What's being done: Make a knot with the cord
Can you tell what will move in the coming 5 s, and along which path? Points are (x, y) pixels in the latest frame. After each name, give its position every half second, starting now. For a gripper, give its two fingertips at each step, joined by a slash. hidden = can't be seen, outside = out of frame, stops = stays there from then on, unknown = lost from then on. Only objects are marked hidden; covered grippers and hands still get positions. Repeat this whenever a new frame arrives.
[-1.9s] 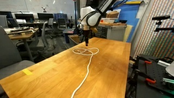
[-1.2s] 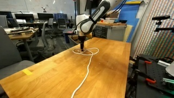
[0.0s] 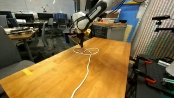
gripper: (83, 46)/(82, 48) (79, 40)/(78, 43) (82, 46)/(81, 50) (84, 47)/(82, 52) (84, 48)/(83, 52) (85, 48)/(83, 52) (84, 48)/(84, 50) (84, 50)/(84, 50) (78, 43)/(78, 43) (79, 42)/(78, 44) (83, 44)/(82, 49)

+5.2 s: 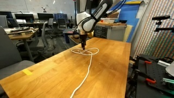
white cord: (88, 64) (87, 64) (87, 64) (87, 64) (85, 62) (84, 63) (84, 65) stops
gripper: (85, 45)/(84, 49) (87, 48)/(86, 50) (87, 49)/(86, 50) (87, 50)/(87, 50) (84, 42)/(83, 43) (79, 38)/(79, 38) (88, 52)/(88, 52) (88, 52)/(89, 54) (84, 48)/(83, 52) (82, 49)/(80, 54) (83, 51)/(81, 55)

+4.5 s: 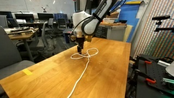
white cord: (84, 65) (84, 65) (84, 65) (83, 62) (84, 54) (83, 53) (82, 51) (83, 50) (84, 50) stops
gripper: (82, 49)/(80, 54) (83, 51)/(81, 55) (84, 52)/(83, 53) (83, 46)/(82, 47) (81, 31)/(80, 32) (80, 23)/(79, 23) (85, 12)/(84, 12) (89, 10)/(89, 10) (92, 22)/(92, 23) (97, 34)/(97, 34) (96, 36)/(97, 39)

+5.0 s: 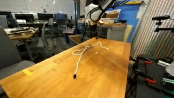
white cord: (85, 51) (85, 51) (85, 51) (85, 51) (85, 51) (85, 51) (85, 51) (84, 51) (83, 51) (80, 55) (75, 60)
gripper: (96, 36)/(97, 39) (85, 34)/(88, 38) (79, 38)/(84, 43) (82, 47)/(89, 52) (83, 51)/(90, 55) (80, 53)/(88, 56) (78, 59)/(85, 60) (77, 59)/(78, 59) (75, 56)/(75, 56) (67, 55)/(68, 56) (59, 58)/(61, 59)

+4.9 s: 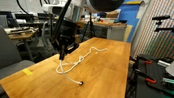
white cord: (77, 62) (71, 54) (65, 46) (70, 38) (72, 40) (72, 42) (77, 40) (86, 39) (90, 42) (94, 45) (96, 46)
gripper: (61, 59)/(63, 59) (56, 46)/(57, 46) (52, 12)/(53, 13) outside outside outside (82, 9)/(83, 9) outside (103, 2)/(103, 3) (101, 25)/(102, 26) (101, 30)/(103, 33)

